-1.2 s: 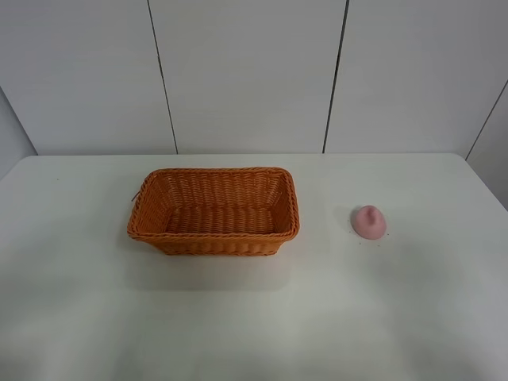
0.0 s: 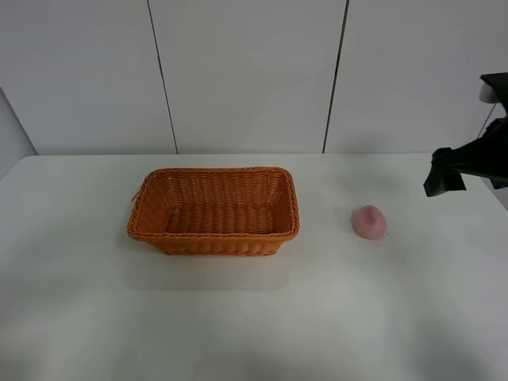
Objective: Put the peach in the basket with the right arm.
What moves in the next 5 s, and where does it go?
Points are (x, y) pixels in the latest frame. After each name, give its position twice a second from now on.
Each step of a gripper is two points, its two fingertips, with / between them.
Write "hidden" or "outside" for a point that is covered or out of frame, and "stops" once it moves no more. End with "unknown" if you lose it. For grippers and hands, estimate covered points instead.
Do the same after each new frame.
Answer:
pink peach: (369, 222) (369, 222) (369, 222) (370, 222) (373, 214) (382, 161) (345, 135) (275, 149) (232, 186) (227, 216) (222, 214)
black robot gripper: (429, 195)/(496, 188) (384, 189)/(435, 184) (359, 201)/(406, 195) (351, 222)/(395, 216) (360, 219)/(387, 213) (377, 165)/(390, 157) (340, 139)/(352, 130) (270, 151)/(281, 143) (220, 184)/(241, 172) (207, 207)/(246, 189) (206, 172)/(252, 153)

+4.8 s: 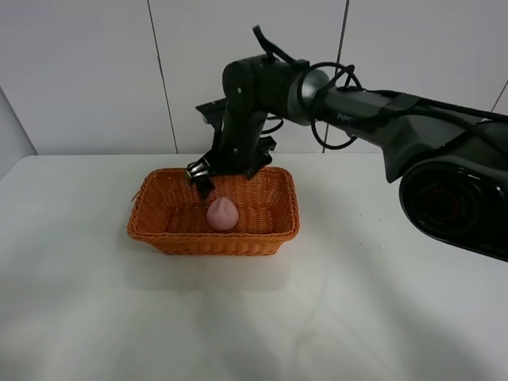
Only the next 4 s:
black robot gripper: (204, 199)/(248, 179) (208, 142)/(256, 124) (307, 112)/(354, 106) (343, 117)/(392, 114) (379, 123)/(429, 122) outside outside outside outside

